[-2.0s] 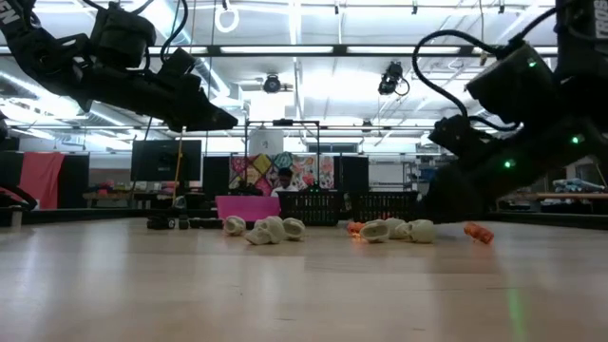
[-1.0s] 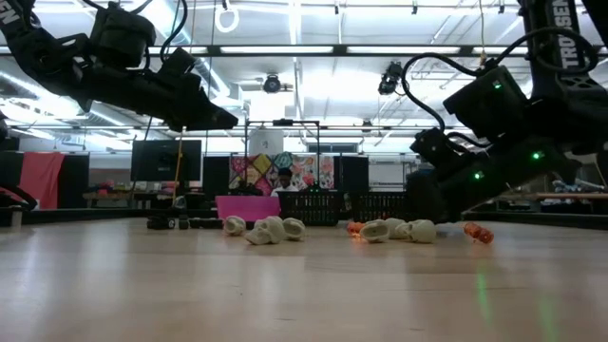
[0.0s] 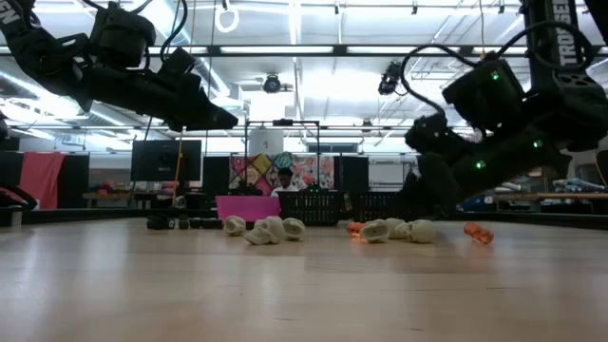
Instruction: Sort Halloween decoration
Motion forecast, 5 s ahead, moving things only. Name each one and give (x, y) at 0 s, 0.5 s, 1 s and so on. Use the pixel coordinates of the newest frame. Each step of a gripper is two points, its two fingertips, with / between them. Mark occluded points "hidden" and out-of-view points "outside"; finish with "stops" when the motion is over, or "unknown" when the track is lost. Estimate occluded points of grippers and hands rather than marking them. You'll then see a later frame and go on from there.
robot's right gripper: (371, 217)/(373, 218) (373, 159)/(379, 157) (377, 179)/(385, 179) (378, 191)/(387, 191) (374, 176)/(383, 175) (366, 161)/(366, 163) (376, 181)/(375, 185) (361, 229)/(361, 226) (367, 237)/(367, 235) (367, 212)/(366, 212) (369, 173)/(374, 169)

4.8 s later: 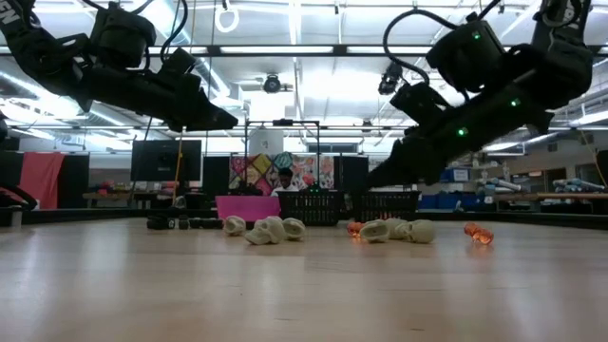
white plastic skull: (416, 231) (416, 231) (416, 231) (416, 231) (416, 231) (416, 231) (432, 232) (461, 234) (467, 235) stops
white plastic skull: (393, 228) (393, 228) (393, 228) (393, 228) (393, 228) (393, 228) (393, 228) (393, 228) (380, 218) (347, 193) (328, 179)
robot's right gripper: (362, 184)/(365, 181) (371, 183)/(377, 181) (366, 185)/(376, 183) (347, 163)/(349, 164) (356, 157)/(351, 166) (378, 190)/(371, 194) (392, 216)/(382, 216) (394, 239)/(385, 235) (390, 238)/(386, 236) (348, 197)/(348, 195) (308, 174)/(311, 171)

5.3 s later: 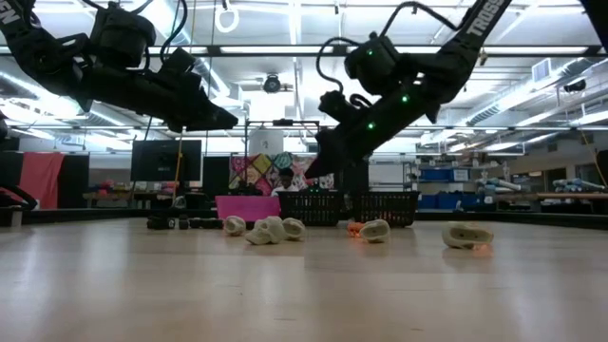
robot's right gripper: (306, 175)/(312, 174) (302, 155)/(308, 154) (332, 174)/(326, 178) (356, 213)/(348, 215) (375, 240)/(367, 238) (369, 245)/(365, 244) (348, 225)/(345, 222) (313, 178)/(316, 172) (310, 180)/(316, 178) (300, 153)/(305, 152) (303, 188)/(300, 190)

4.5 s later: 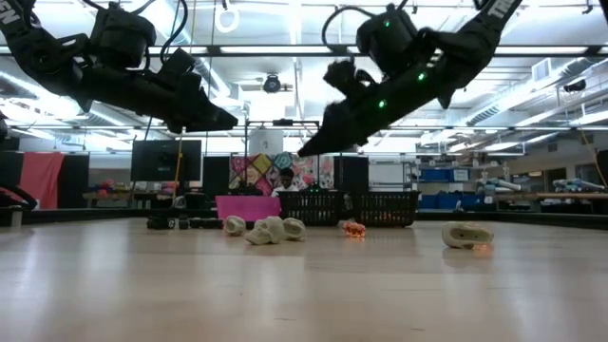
white plastic skull: (266, 232) (266, 232) (266, 232) (266, 232) (266, 232) (263, 231) (279, 183) hidden hidden hidden hidden
white plastic skull: (293, 229) (293, 229) (293, 229) hidden hidden (317, 229) stops
robot's right gripper: (300, 153)/(305, 152) (303, 188)/(300, 190) (291, 179)/(284, 185) (262, 200)/(255, 199) (265, 240)/(257, 235) (266, 240)/(262, 237) (279, 190)/(278, 186) (304, 167)/(309, 163) (307, 179)/(315, 177) (287, 159)/(292, 158) (275, 164)/(277, 166)

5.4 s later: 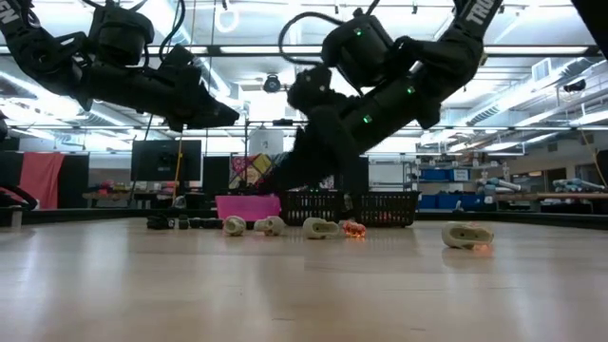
robot's right gripper: (262, 189)/(266, 191) (268, 223)/(270, 220) (273, 228)/(274, 226) (279, 198)/(282, 195) (308, 176)/(314, 171) (311, 188)/(319, 182) (299, 164)/(305, 159) (323, 189)/(319, 191) (351, 220)/(345, 218) (359, 233)/(353, 228) (355, 231)/(352, 228)

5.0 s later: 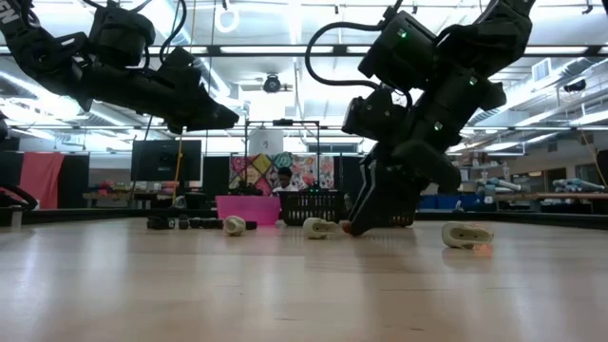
translucent orange decoration: (352, 229) (350, 188) hidden hidden hidden hidden hidden hidden hidden hidden hidden
robot's right gripper: (355, 231)/(352, 228) (354, 193)/(354, 189) (362, 169)/(367, 164) (373, 193)/(379, 190) (374, 192)/(380, 189) (373, 162)/(368, 165) (432, 189)/(418, 191) (458, 195)/(446, 200) (478, 209)/(458, 209) (477, 218)/(458, 217) (490, 246)/(468, 241)

